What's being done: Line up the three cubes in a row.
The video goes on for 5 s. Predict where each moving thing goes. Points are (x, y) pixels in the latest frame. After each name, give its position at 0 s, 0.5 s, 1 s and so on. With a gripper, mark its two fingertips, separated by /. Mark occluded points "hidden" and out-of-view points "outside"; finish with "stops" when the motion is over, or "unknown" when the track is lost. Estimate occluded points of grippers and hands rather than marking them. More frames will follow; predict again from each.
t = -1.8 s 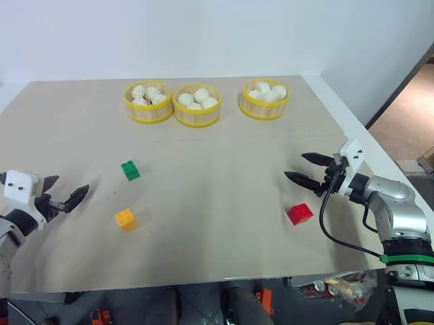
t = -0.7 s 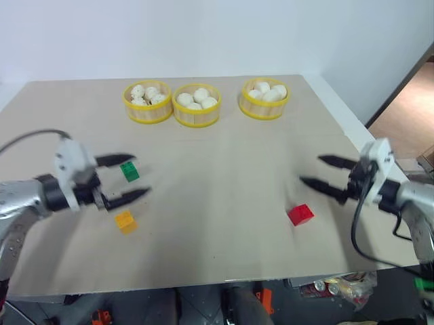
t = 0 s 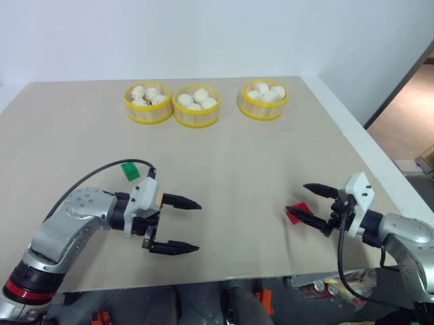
red cube: (299, 213) (299, 213) (299, 213) (295, 203) (261, 185) (238, 186) (238, 191) stops
left gripper: (202, 208)/(199, 248) (206, 202)/(206, 243) (208, 199)/(209, 240) (206, 198)/(208, 238) (187, 194)/(197, 229) (171, 190)/(186, 221) (170, 190)/(186, 221) (170, 191)/(186, 221) (128, 152)/(154, 170) (117, 150)/(140, 165) (120, 161)/(139, 177)
right gripper: (303, 186)/(285, 207) (308, 192)/(285, 207) (305, 204)/(285, 212) (299, 201)/(283, 207) (262, 181)/(254, 193) (238, 179)/(235, 195) (237, 182)/(235, 202) (234, 172)/(236, 196) (228, 153)/(227, 182) (230, 145)/(227, 176) (234, 147)/(230, 177)

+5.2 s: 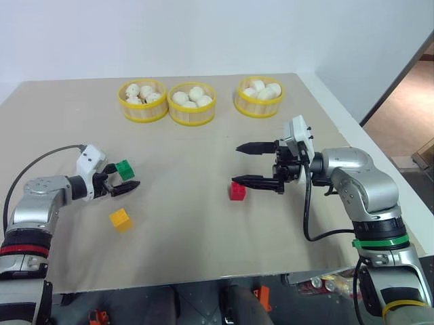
green cube: (125, 170) (128, 167) (175, 168) (201, 180) (206, 186) (206, 191) (204, 191) stops
left gripper: (122, 165)/(140, 182) (125, 165)/(135, 174) (174, 163)/(179, 178) (201, 175)/(205, 190) (205, 181)/(209, 195) (205, 186)/(208, 200) (203, 179)/(208, 207) (185, 171)/(190, 200) (153, 177)/(165, 204) (119, 196)/(137, 221) (121, 212)/(138, 234)
right gripper: (235, 149)/(231, 179) (237, 151)/(233, 180) (248, 154)/(244, 185) (250, 156)/(245, 186) (250, 155)/(243, 185) (250, 159)/(243, 190) (250, 160)/(243, 190) (251, 159)/(245, 190) (251, 160)/(248, 190) (252, 163)/(250, 194) (252, 167)/(252, 198)

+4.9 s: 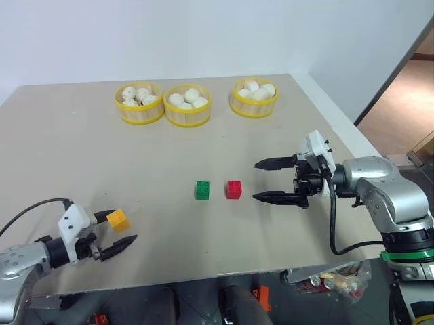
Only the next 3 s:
yellow cube: (118, 220) (124, 226) (131, 213) (162, 198) (175, 195) stops
left gripper: (117, 211)/(138, 235) (134, 219)/(141, 230) (140, 206)/(148, 218) (171, 193)/(176, 205) (183, 191)/(186, 204) stops
right gripper: (254, 166)/(252, 196) (247, 173)/(250, 209) (242, 175)/(247, 212) (248, 176)/(249, 211) (251, 176)/(251, 210) stops

